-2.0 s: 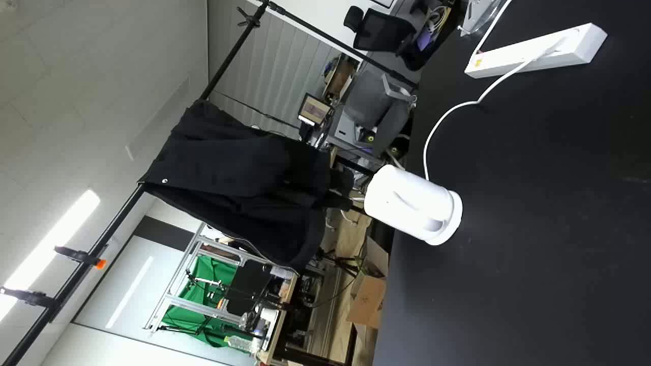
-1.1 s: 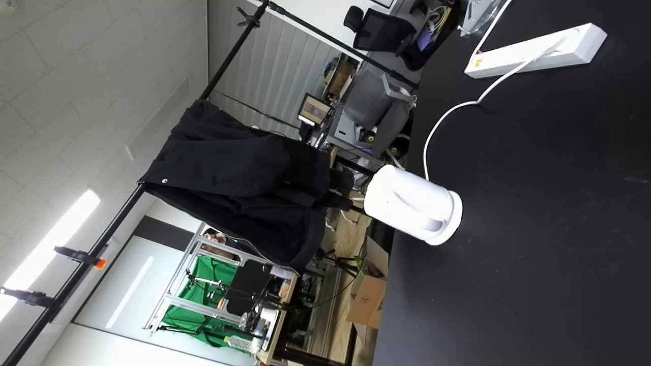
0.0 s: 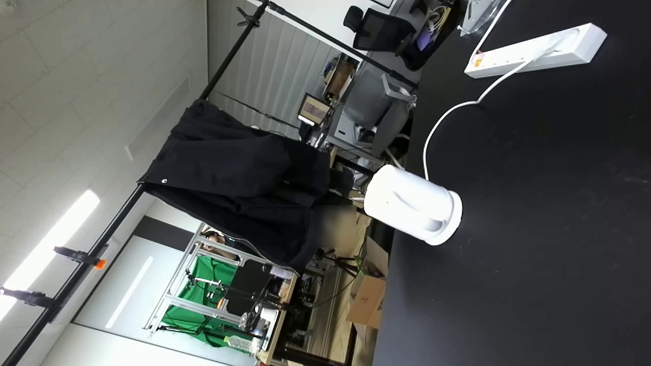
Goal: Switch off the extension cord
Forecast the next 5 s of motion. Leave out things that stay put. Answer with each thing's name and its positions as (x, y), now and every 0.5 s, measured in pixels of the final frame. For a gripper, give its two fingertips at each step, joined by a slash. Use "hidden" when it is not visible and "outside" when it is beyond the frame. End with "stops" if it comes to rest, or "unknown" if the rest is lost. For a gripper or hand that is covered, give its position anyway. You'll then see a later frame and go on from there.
black robot gripper: outside outside outside outside outside outside outside outside outside (402, 17)/(404, 14) (412, 33)/(414, 30)

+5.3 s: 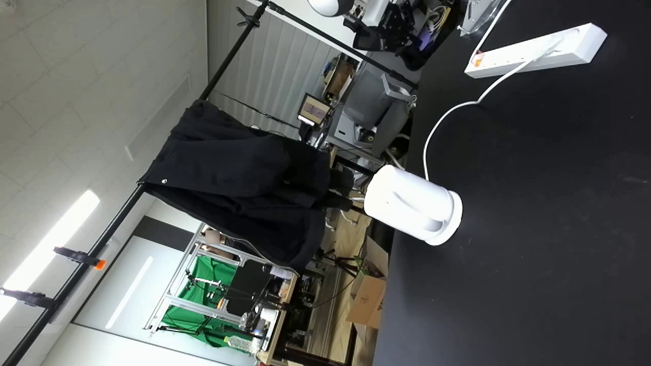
black robot gripper: (418, 44)/(420, 41) (420, 44)/(422, 41) (432, 45)/(434, 42) (450, 50)/(452, 47) (464, 60)/(465, 57) (471, 64)/(472, 60) (473, 59)/(474, 56) (474, 58)/(475, 55) (475, 59)/(476, 56) stops

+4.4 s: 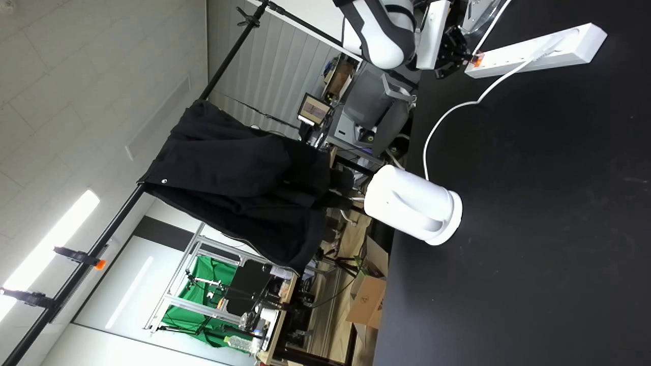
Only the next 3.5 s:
white power strip: (536, 52) (535, 52) (532, 56) (524, 64) stops
black robot gripper: (477, 61)/(478, 58) (479, 60)/(480, 57) (478, 62)/(480, 58) (470, 64)/(475, 55) (459, 57)/(465, 45) (437, 47)/(441, 40) (424, 35)/(426, 31) (434, 19)/(436, 15)

